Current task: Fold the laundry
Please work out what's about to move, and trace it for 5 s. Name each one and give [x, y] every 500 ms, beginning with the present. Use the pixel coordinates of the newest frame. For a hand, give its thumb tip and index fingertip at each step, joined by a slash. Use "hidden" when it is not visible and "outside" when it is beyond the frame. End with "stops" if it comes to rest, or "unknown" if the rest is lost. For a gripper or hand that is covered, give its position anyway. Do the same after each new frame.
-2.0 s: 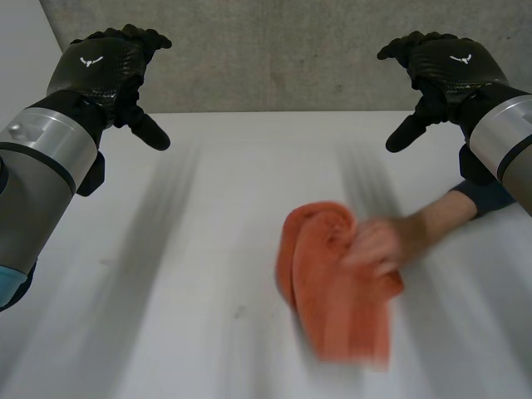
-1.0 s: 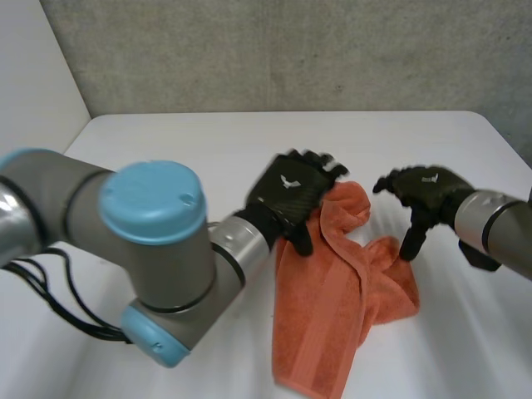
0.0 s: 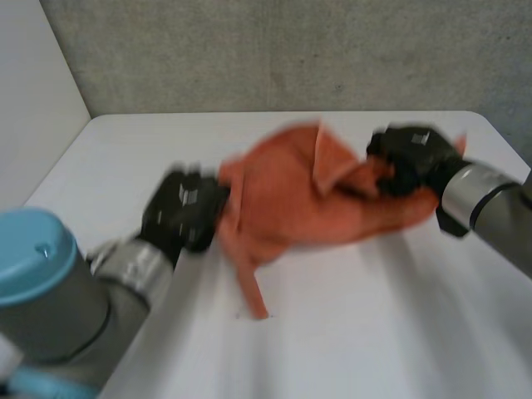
orange towel: [311, 198] [294, 197] [281, 186] [272, 210] [245, 208] [240, 185] [266, 170] [286, 132] [300, 168] [269, 215] [260, 224]
left robot hand: [202, 246]/[227, 190] [202, 228]/[219, 160] [221, 221]/[226, 164] [191, 188]/[194, 161] [171, 181]/[181, 153] [178, 235]/[192, 190] [161, 235]/[174, 173] [168, 225]/[177, 175] [137, 196]/[141, 171] [135, 211]/[141, 190] [140, 222]/[146, 202]
right robot hand: [382, 186]/[371, 155] [349, 103]/[348, 63] [324, 32]/[336, 2] [383, 93]/[387, 59] [389, 163]/[379, 138] [390, 186]/[382, 159] [399, 144]/[392, 111] [373, 49]/[386, 21] [400, 88]/[399, 51] [426, 213]/[402, 164] [356, 238]/[338, 172]

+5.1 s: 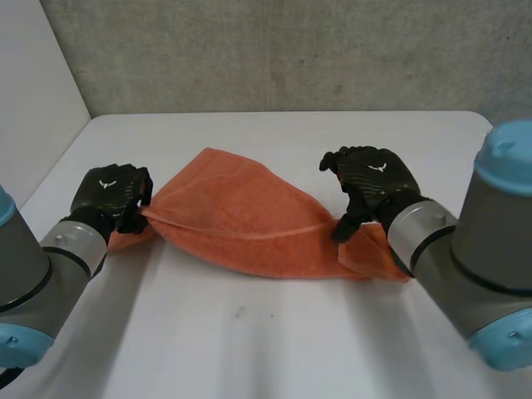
orange towel: [260, 224] [259, 226] [258, 228] [271, 186] [264, 159] [252, 188] [252, 203] [252, 207] [251, 211] stops
left robot hand: [141, 224]/[147, 204] [139, 237]/[147, 217] [137, 250]/[148, 230] [128, 184]/[139, 160] [124, 166]/[135, 130] [124, 232]/[132, 193] [117, 255]/[125, 217] [111, 262]/[119, 225] [104, 270]/[114, 232] [102, 265]/[110, 233] [91, 248]/[98, 227]
right robot hand: [338, 238]/[322, 167] [365, 253]/[343, 197] [392, 269]/[363, 227] [418, 168]/[394, 138] [407, 143]/[389, 111] [405, 228]/[388, 198] [413, 249]/[397, 223] [413, 254]/[397, 228] [413, 258]/[397, 233] [411, 262]/[396, 239] [416, 260]/[402, 241]

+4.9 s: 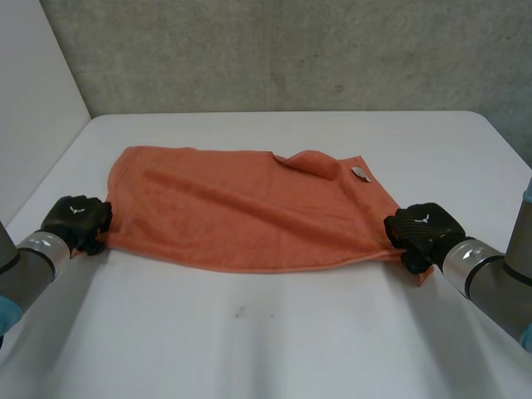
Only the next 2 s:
orange towel: [251, 212] [258, 212] [264, 218] [268, 40] [266, 201]
left robot hand: [100, 248]/[106, 229] [58, 248]/[68, 223] [91, 214]/[106, 192] [72, 87]/[74, 57] [115, 249]/[124, 227]
right robot hand: [408, 263]/[395, 244] [449, 246]/[432, 225] [445, 204]/[427, 181] [454, 77]/[439, 37] [426, 248]/[404, 224]

